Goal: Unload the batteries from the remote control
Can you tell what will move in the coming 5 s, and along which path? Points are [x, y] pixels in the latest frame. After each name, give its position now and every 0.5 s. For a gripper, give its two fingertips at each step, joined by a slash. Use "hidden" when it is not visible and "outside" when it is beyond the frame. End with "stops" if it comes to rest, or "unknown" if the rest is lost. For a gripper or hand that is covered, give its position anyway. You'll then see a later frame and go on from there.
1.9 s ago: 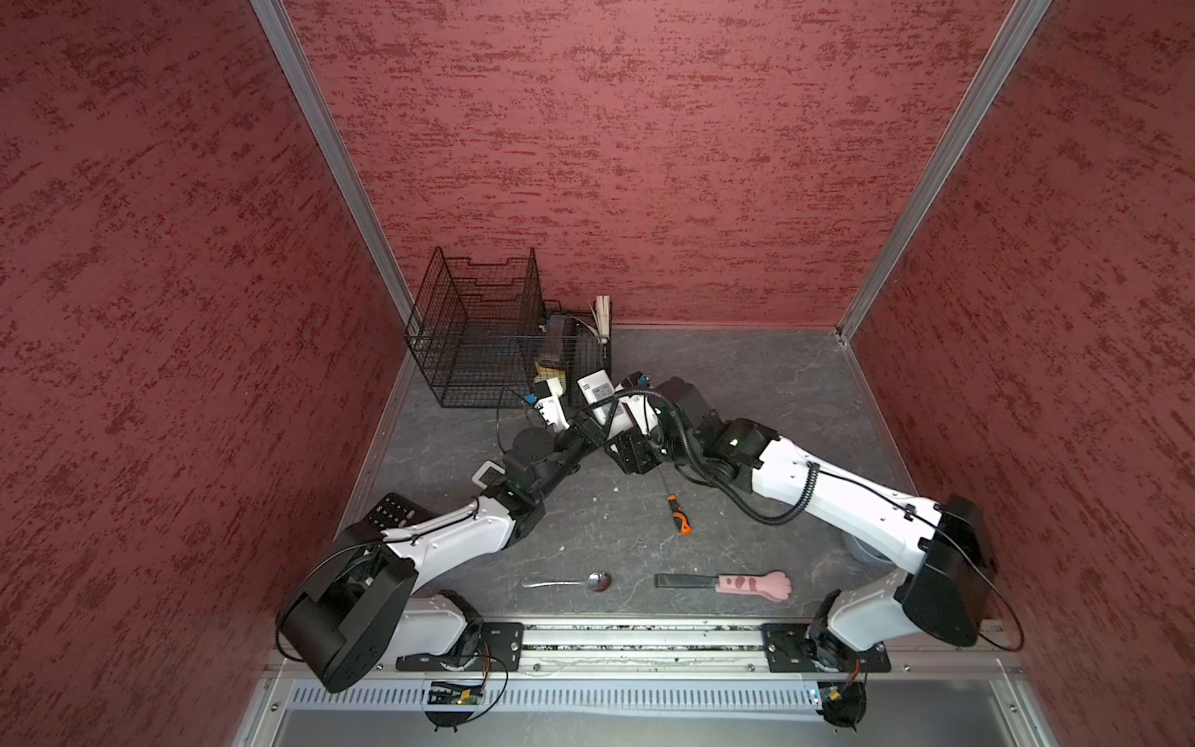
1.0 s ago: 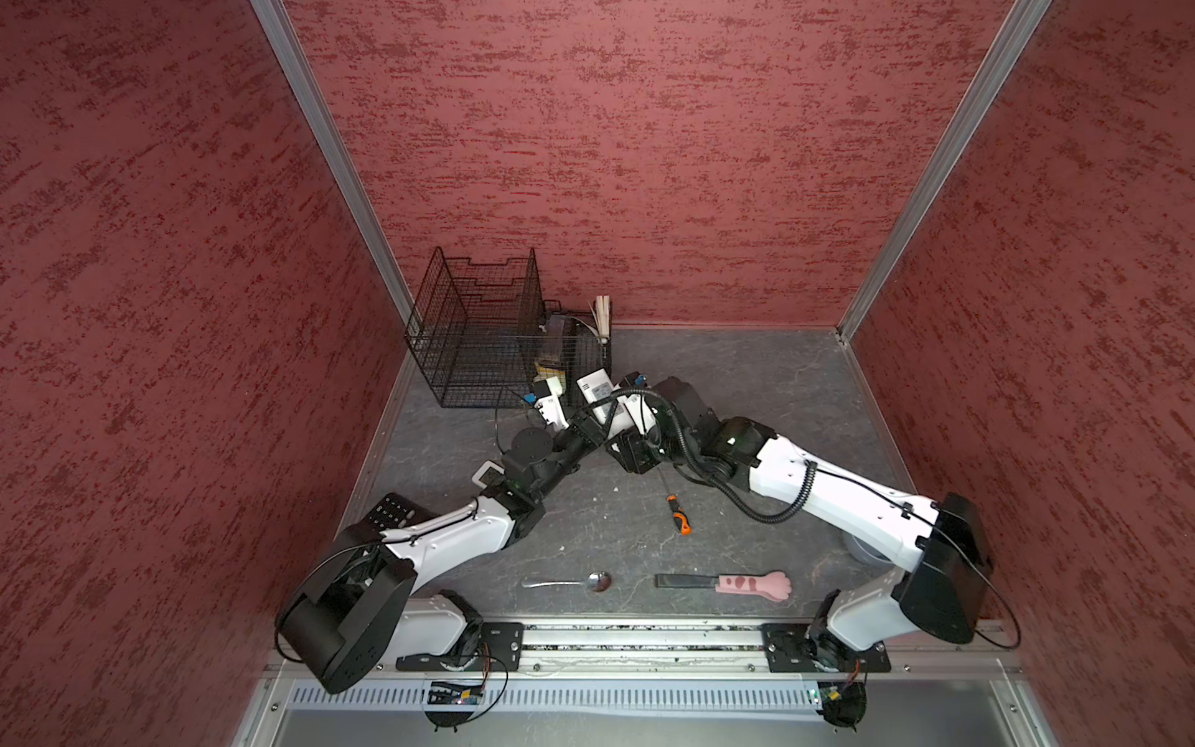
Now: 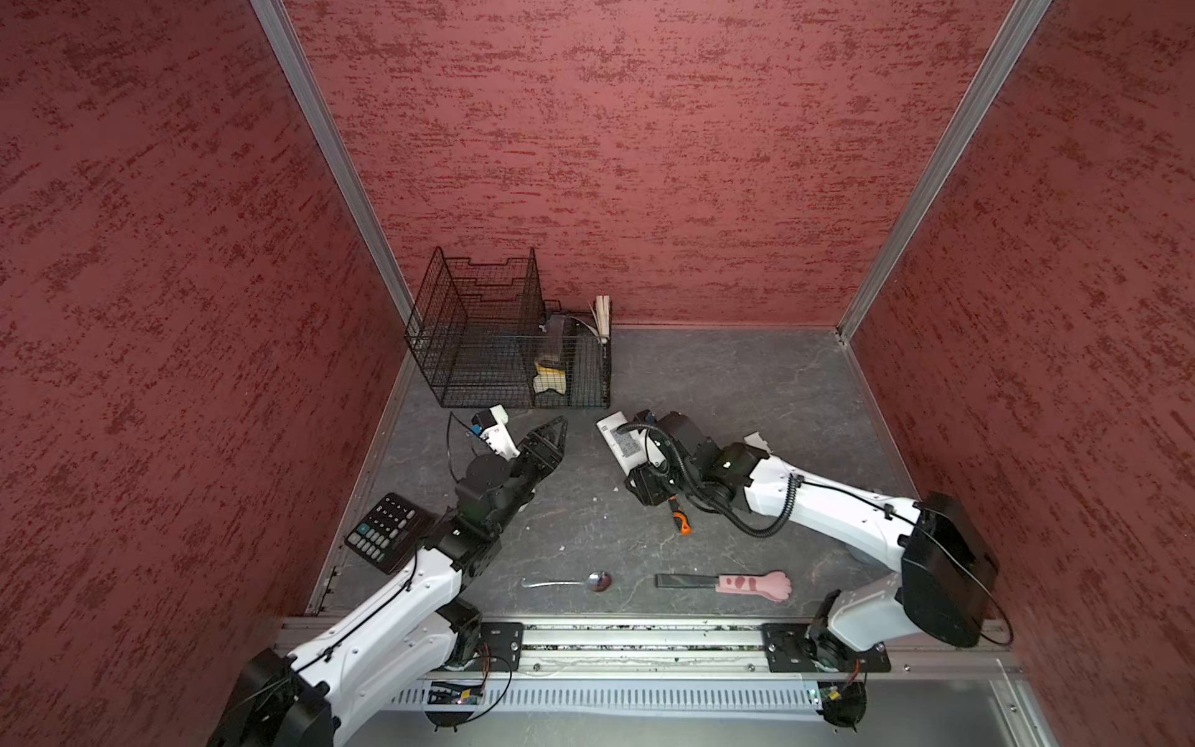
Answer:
white remote control: [624, 444] [607, 486] [599, 490] [595, 491] [595, 491] [597, 491] [597, 491] [605, 479] [613, 470] stops
robot's left gripper: [554, 429]/[564, 420] [533, 444]/[544, 433] [532, 446]/[543, 435] [531, 446]/[543, 435] [529, 446]/[540, 435] [525, 445]/[536, 434] [521, 444]/[531, 432] [522, 444]/[532, 433] [528, 443]/[538, 432] [531, 444]/[540, 434] [520, 446]/[529, 436]
robot's right gripper: [627, 484]/[648, 473] [616, 517]/[636, 504] [608, 522]/[628, 507] [608, 522]/[627, 506] [608, 522]/[627, 506] [608, 521]/[627, 505] [609, 523]/[631, 504] [623, 507]/[646, 487] [623, 476]/[647, 457] [596, 437]/[604, 433] [594, 445]/[601, 442]

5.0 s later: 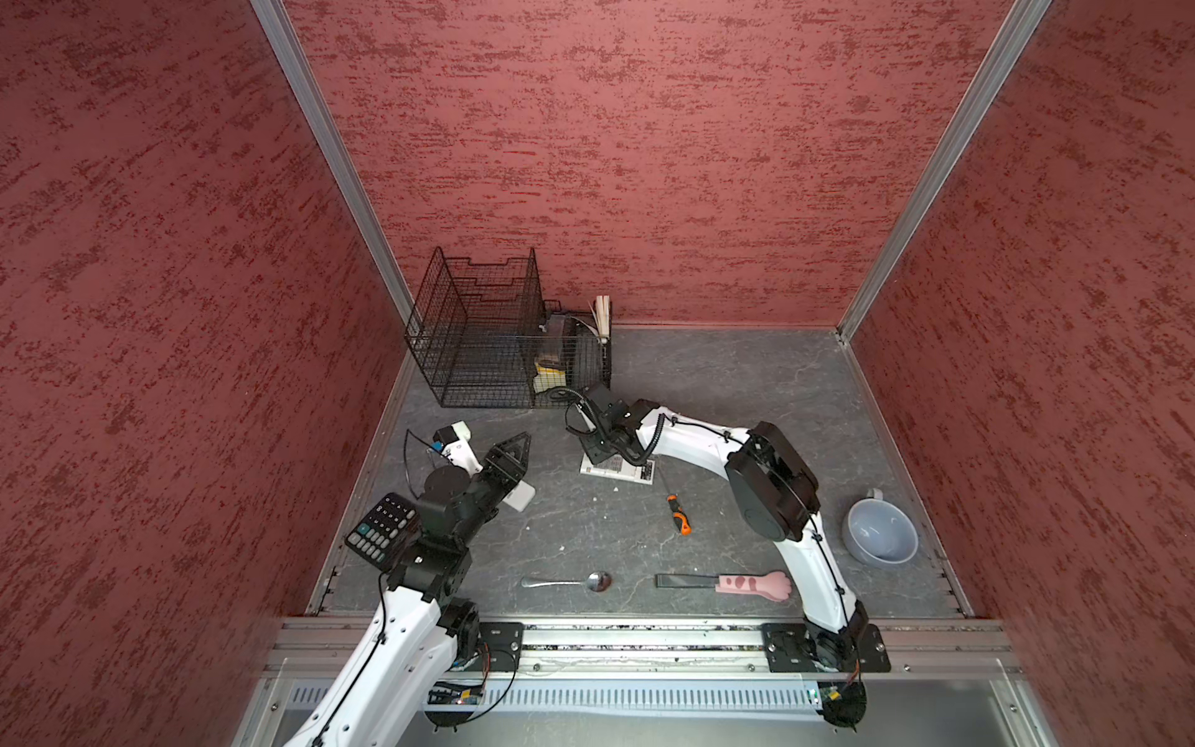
orange and black screwdriver: [676, 510] [676, 510] [676, 510] [676, 510] [674, 505] [669, 494] [660, 483] [648, 469] [646, 454] stops
robot's left gripper: [520, 446]/[529, 436] [519, 447]/[527, 437] [524, 451]/[534, 440] [552, 442]/[565, 432] [568, 443]/[582, 434] [574, 444]/[588, 435] [610, 444]/[622, 436] [626, 439]/[638, 434] [627, 439]/[637, 436] [635, 443]/[643, 440] [642, 445]/[648, 443]
robot's right gripper: [594, 445]/[601, 442] [599, 458]/[605, 454] [610, 458]/[625, 452] [665, 504]/[684, 499] [675, 528]/[692, 524] [676, 516]/[686, 514] [659, 506]/[669, 503] [641, 488]/[649, 486] [644, 477]/[651, 476] stops

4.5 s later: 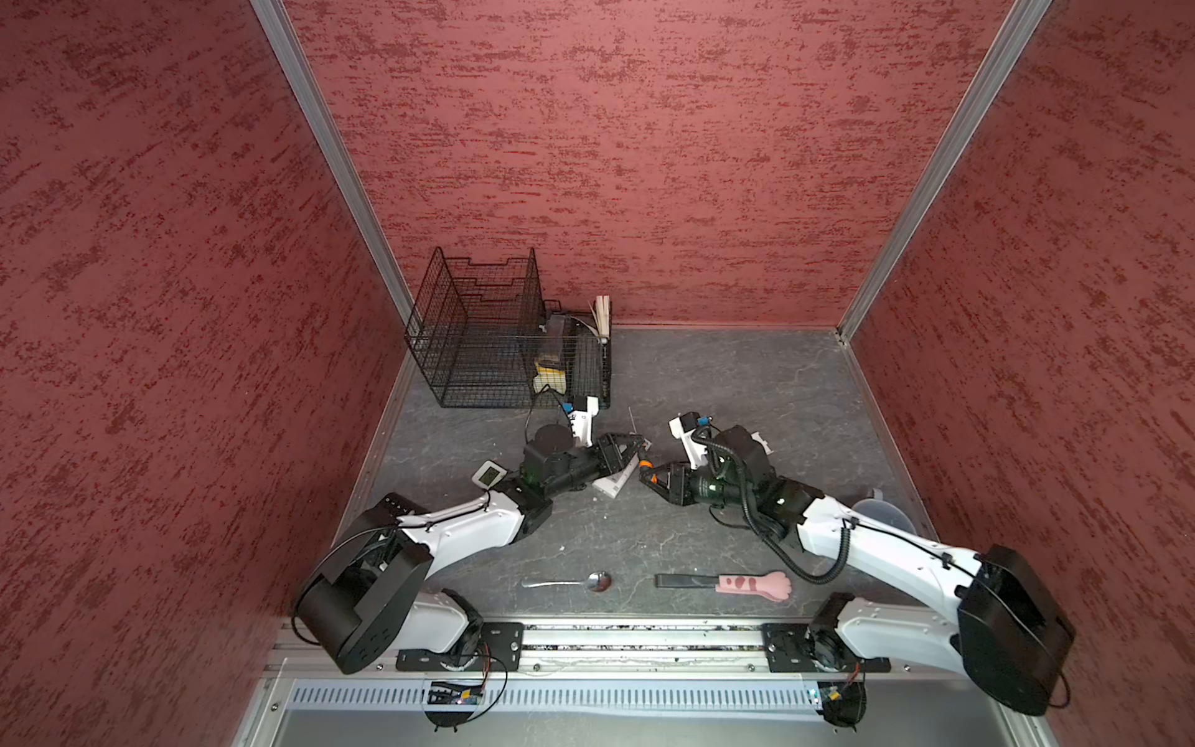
orange and black screwdriver: [642, 452] [643, 452] [644, 452] [643, 451] [638, 443] [636, 428] stops
robot's left gripper: [635, 443]/[643, 440] [642, 445]/[648, 443] [644, 439]/[648, 437] [644, 439]/[648, 438] [629, 423]/[633, 421] [621, 398]/[625, 395] stops
robot's right gripper: [641, 476]/[648, 475] [641, 476]/[648, 476] [641, 477]/[648, 476] [642, 477]/[649, 476] [642, 464]/[657, 464] [638, 449]/[656, 445] [635, 440]/[658, 427] [628, 439]/[649, 424] [625, 439]/[646, 425] [628, 428]/[648, 425] [635, 418]/[647, 423]

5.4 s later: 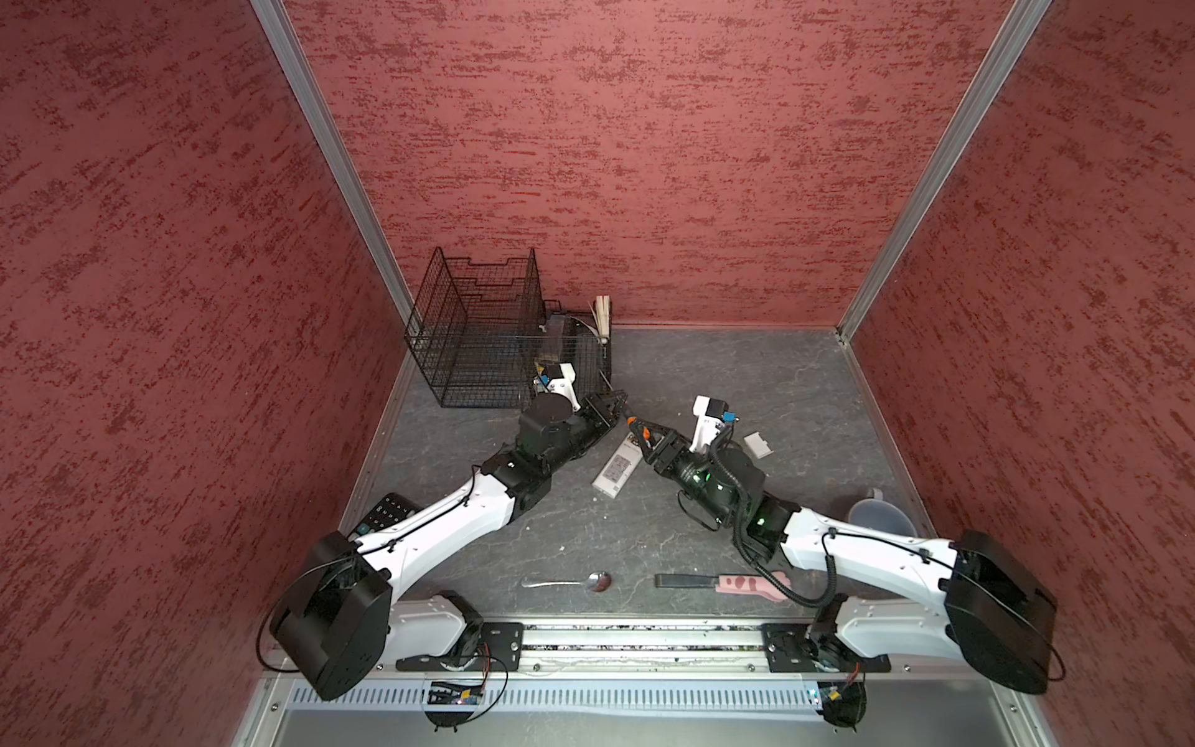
orange and black screwdriver: [635, 426] [631, 419] [631, 422] [635, 422] [639, 423] [639, 421] [637, 418] [637, 419] [646, 418] [665, 418] [679, 430]
robot's left gripper: [621, 398]/[625, 394] [622, 399]/[626, 395] [619, 405]/[623, 401] [622, 397]/[626, 394] [624, 395]/[628, 392] [626, 396]/[630, 393] [627, 398]/[631, 394] [628, 398]/[632, 395] [630, 404]/[634, 400] [603, 395]/[609, 389] [600, 419]/[612, 412]
robot's right gripper: [637, 421]/[648, 428] [625, 410]/[644, 413] [626, 420]/[651, 414] [631, 427]/[652, 427] [637, 416]/[650, 421] [633, 413]/[645, 417] [632, 407]/[642, 412] [634, 409]/[639, 411] [640, 413]/[646, 415] [666, 418]/[672, 420] [680, 429]/[686, 433]

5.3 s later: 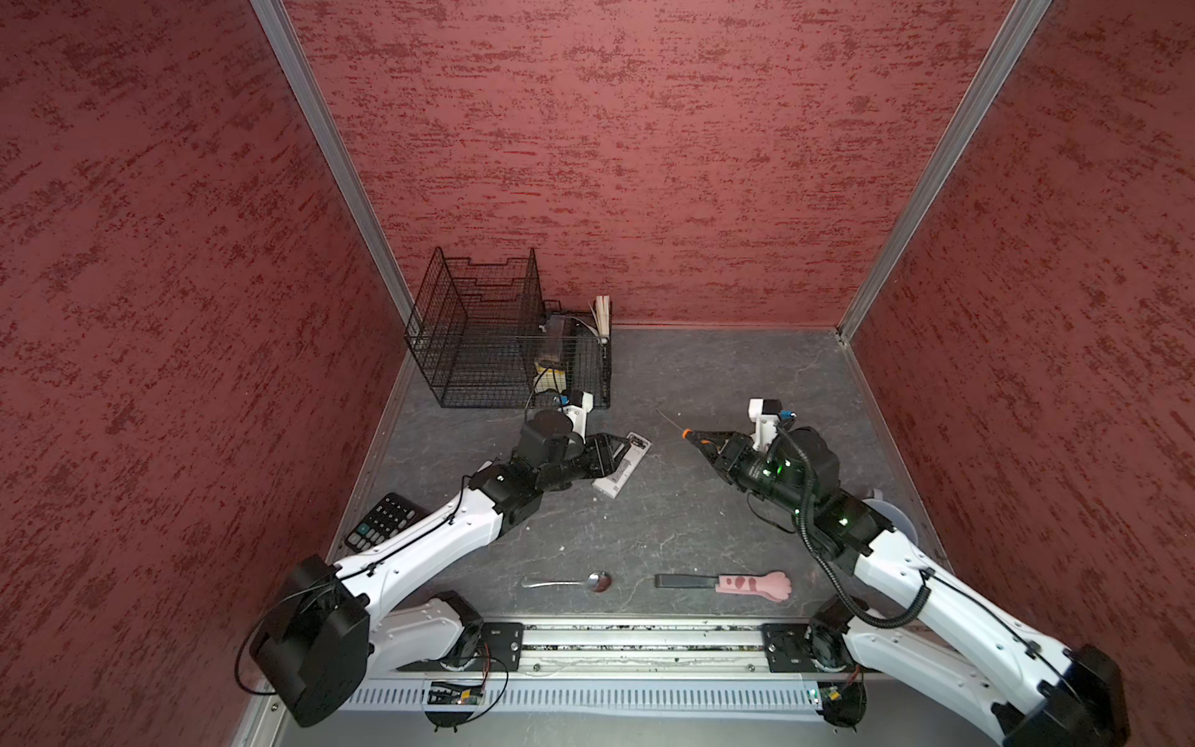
orange and black screwdriver: [691, 437] [687, 436] [682, 435] [682, 433] [682, 429] [680, 426] [677, 425] [675, 424] stops
robot's left gripper: [613, 445]/[629, 443] [626, 439]/[641, 437] [657, 427]/[669, 424] [668, 419]/[680, 415] [680, 417]/[686, 415] [682, 412]/[686, 410] [671, 409]/[675, 407] [658, 399]/[663, 395] [658, 405]/[663, 402] [665, 410]/[670, 406] [668, 409]/[673, 406]
robot's right gripper: [694, 434]/[698, 440] [691, 448]/[696, 454] [684, 433]/[686, 438] [684, 428]/[686, 433] [685, 425]/[686, 430] [684, 421]/[685, 425] [679, 419]/[692, 424] [669, 438]/[690, 428] [662, 431]/[684, 420] [656, 427]/[676, 418] [659, 422]/[672, 416]

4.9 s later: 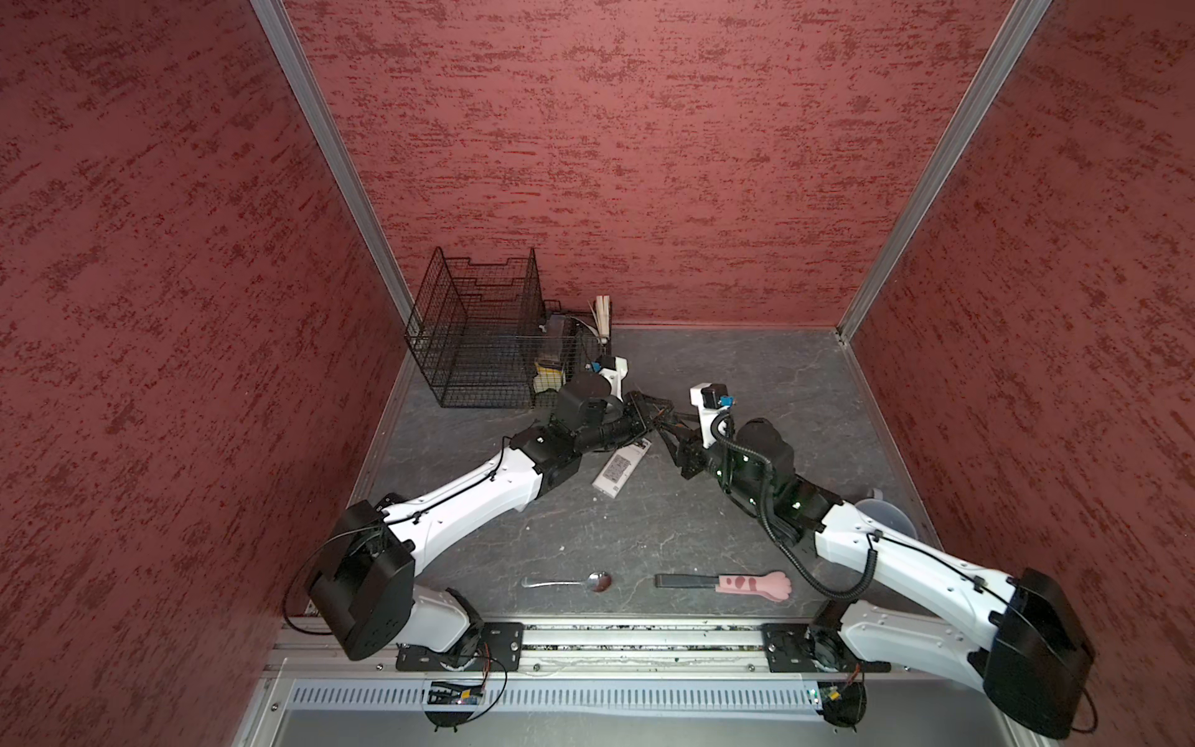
white remote control: [622, 465] [622, 465] [622, 465] [622, 465] [622, 465] [622, 465] [622, 466] [623, 468] [627, 470] [632, 501] [637, 519]
orange and black screwdriver: [667, 420] [668, 420] [671, 422] [680, 428] [690, 441] [695, 454] [697, 456] [699, 456] [702, 456] [706, 463] [711, 486]
robot's left gripper: [667, 410]/[672, 406] [669, 408]/[674, 405] [671, 411]/[675, 408] [655, 414]/[668, 406] [602, 440]/[633, 434] [608, 458]/[641, 466] [609, 461]/[641, 473] [610, 455]/[640, 469] [615, 464]/[638, 476] [620, 489]/[640, 503] [624, 508]/[644, 523]
robot's right gripper: [659, 423]/[674, 416] [663, 420]/[670, 416] [666, 424]/[674, 421] [673, 429]/[681, 426] [689, 443]/[697, 442] [688, 459]/[695, 461] [690, 461]/[696, 463] [692, 460]/[699, 462] [695, 460]/[702, 461] [701, 461]/[708, 463] [702, 496]/[710, 498]

